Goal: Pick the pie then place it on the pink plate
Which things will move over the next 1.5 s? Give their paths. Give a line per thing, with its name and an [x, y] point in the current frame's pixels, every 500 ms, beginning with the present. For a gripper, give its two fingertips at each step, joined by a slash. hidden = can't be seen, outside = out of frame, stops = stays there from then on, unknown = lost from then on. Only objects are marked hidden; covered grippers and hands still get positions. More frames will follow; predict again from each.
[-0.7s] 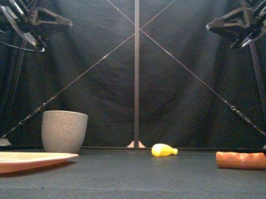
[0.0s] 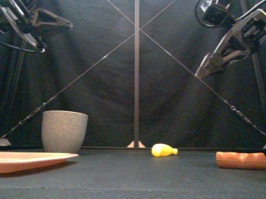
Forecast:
right gripper: [197, 76]/[200, 78] [201, 99]/[228, 91] [215, 128]/[262, 130] [213, 143]/[264, 145]

